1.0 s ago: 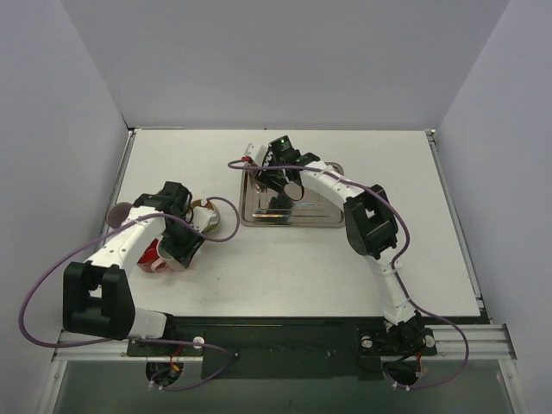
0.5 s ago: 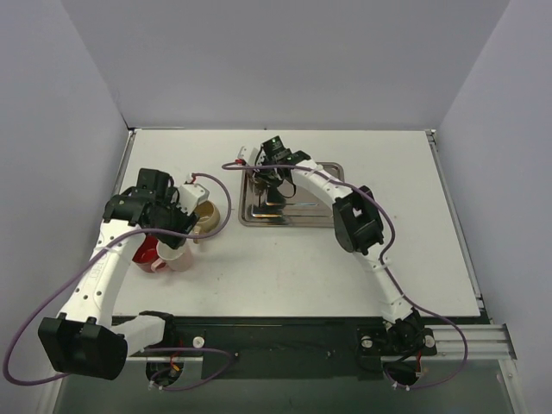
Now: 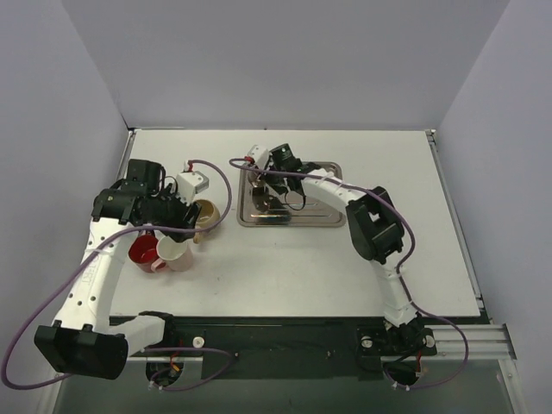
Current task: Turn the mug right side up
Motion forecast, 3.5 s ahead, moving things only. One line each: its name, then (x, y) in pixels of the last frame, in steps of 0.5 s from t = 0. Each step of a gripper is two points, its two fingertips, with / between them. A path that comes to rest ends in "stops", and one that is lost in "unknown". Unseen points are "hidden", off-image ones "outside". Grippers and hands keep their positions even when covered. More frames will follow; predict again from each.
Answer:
dark maroon mug: (257, 178) (264, 148) (241, 156) (237, 165) (239, 214) (218, 251) stops
robot's left gripper: (182, 223)/(194, 234) (201, 173)/(214, 181) (225, 158)/(229, 166) (232, 167)/(232, 167) (242, 233)/(242, 233) (222, 260)/(222, 260) (219, 229)/(231, 250) (164, 196)/(191, 202)
robot's right gripper: (273, 185)/(274, 184) (273, 162)/(275, 161) (240, 181)/(242, 179) (235, 178)/(240, 172) (295, 183)/(323, 178) (312, 194)/(341, 190) (324, 196)/(355, 193) (381, 221)/(413, 230)

